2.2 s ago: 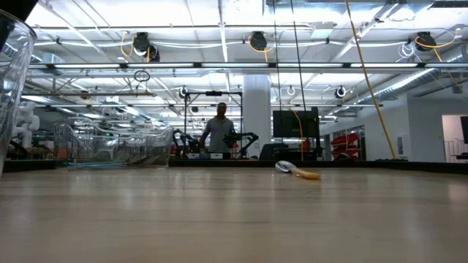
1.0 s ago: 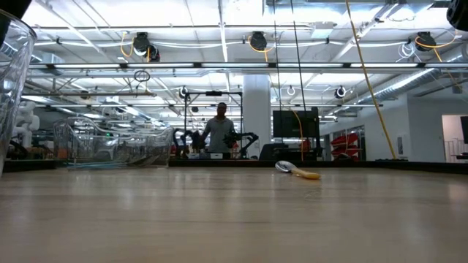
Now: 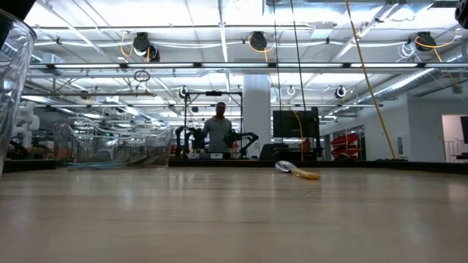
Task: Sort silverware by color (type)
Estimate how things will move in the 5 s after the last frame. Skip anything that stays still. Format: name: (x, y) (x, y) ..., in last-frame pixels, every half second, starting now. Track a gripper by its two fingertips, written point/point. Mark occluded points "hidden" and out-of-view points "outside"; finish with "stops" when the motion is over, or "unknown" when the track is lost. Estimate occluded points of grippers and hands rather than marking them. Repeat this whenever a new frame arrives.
robot's left gripper: outside outside outside outside outside outside (364, 23)/outside (320, 80)/(340, 70) (279, 113)/(298, 109) (285, 139)/(304, 134) (288, 166)/(307, 161)
robot's right gripper: outside outside outside outside outside outside outside outside outside/(403, 12) (437, 6)/(421, 23) (460, 26)/(439, 41)

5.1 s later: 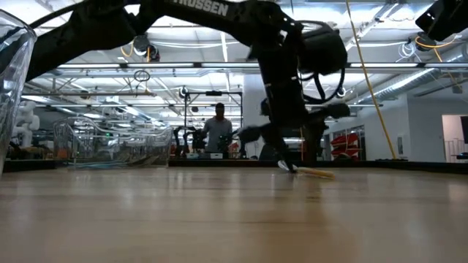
spoon with yellow handle: (306, 171) (310, 171) (315, 171) (317, 171) (317, 171) (317, 171) (298, 171) (269, 171) (270, 171) (274, 171) (277, 172)
robot's left gripper: (293, 172)/(312, 166) (298, 175)/(316, 169) (307, 171)/(323, 163) (299, 155)/(314, 147) (298, 137)/(307, 133) (312, 148)/(320, 143) (309, 171)/(318, 167) (286, 149)/(298, 147) (267, 156)/(292, 152) (267, 177)/(293, 177) (278, 184)/(281, 184)
robot's right gripper: (460, 26)/(439, 40) (461, 32)/(438, 44) (461, 37)/(439, 47) (461, 36)/(439, 47) (438, 38)/(422, 46) (434, 39)/(419, 48) (435, 40)/(420, 48) (435, 42)/(420, 50) (436, 42)/(421, 51) stops

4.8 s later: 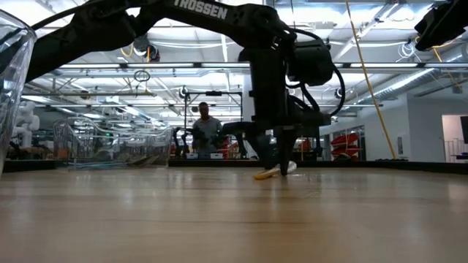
spoon with yellow handle: (276, 172) (280, 172) (290, 159) (282, 171) (278, 178) (278, 178) (278, 178) (280, 179) (285, 173) (294, 159) (280, 98)
robot's left gripper: (271, 183)/(285, 184) (281, 179)/(284, 179) (290, 161)/(294, 161) (300, 100)/(301, 100) (301, 75)/(302, 74) (314, 111)/(326, 106) (308, 151)/(323, 153) (295, 189)/(305, 196) (312, 201)/(316, 203) (326, 162)/(326, 163) (330, 48)/(331, 47)
robot's right gripper: (438, 42)/(424, 52) (437, 39)/(425, 50) (453, 1)/(444, 23) outside/(417, 18) outside/(432, 22) outside outside outside outside outside outside

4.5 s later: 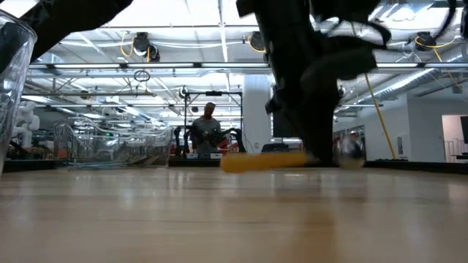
spoon with yellow handle: (294, 159) (280, 98) (266, 37) (257, 0) (257, 0) (256, 0) (256, 0) hidden hidden hidden hidden
robot's left gripper: (326, 162)/(326, 163) (330, 48)/(331, 47) outside outside outside outside outside outside outside outside outside

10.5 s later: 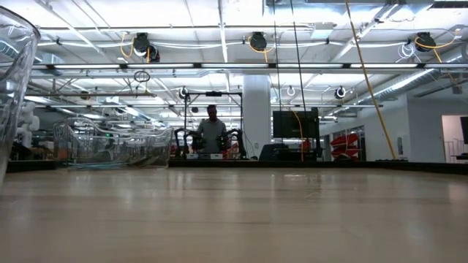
robot's left gripper: outside outside outside outside outside outside outside outside (186, 10)/(186, 10) (160, 44)/(160, 44) (124, 42)/(124, 42)
robot's right gripper: outside outside outside outside outside outside outside outside outside (370, 40)/(370, 40) (370, 58)/(370, 58)

